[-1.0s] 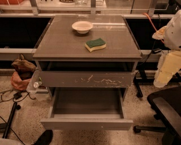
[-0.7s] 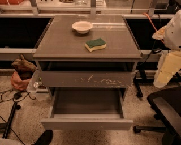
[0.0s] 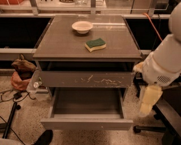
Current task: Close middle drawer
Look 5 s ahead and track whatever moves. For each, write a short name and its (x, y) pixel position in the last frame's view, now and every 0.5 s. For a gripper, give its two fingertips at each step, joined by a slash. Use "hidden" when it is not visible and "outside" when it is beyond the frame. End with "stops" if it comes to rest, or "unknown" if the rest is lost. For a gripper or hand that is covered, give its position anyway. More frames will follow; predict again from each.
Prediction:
gray drawer: (87, 109) (87, 109) (87, 109) (87, 109) (87, 109) (87, 109) (87, 109) (87, 108) (87, 108) (87, 105) (87, 102)
robot gripper: (134, 69)/(143, 115) (120, 86)/(131, 130) (113, 94)/(126, 133) (112, 103)/(124, 140) (106, 121)/(118, 144) (101, 122)/(111, 144) (96, 124)/(105, 144) (96, 125)/(104, 144) (95, 125)/(102, 144) (94, 119)/(100, 143) (92, 112)/(98, 139)

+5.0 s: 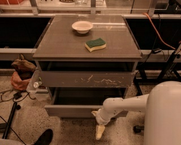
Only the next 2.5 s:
gray drawer: (87, 102) (87, 98) (87, 97) stops
robot gripper: (92, 112)/(98, 139) (92, 106)/(97, 133) (93, 103)/(98, 129) (95, 100)/(99, 125) (101, 99)/(103, 125) (106, 98)/(107, 125)

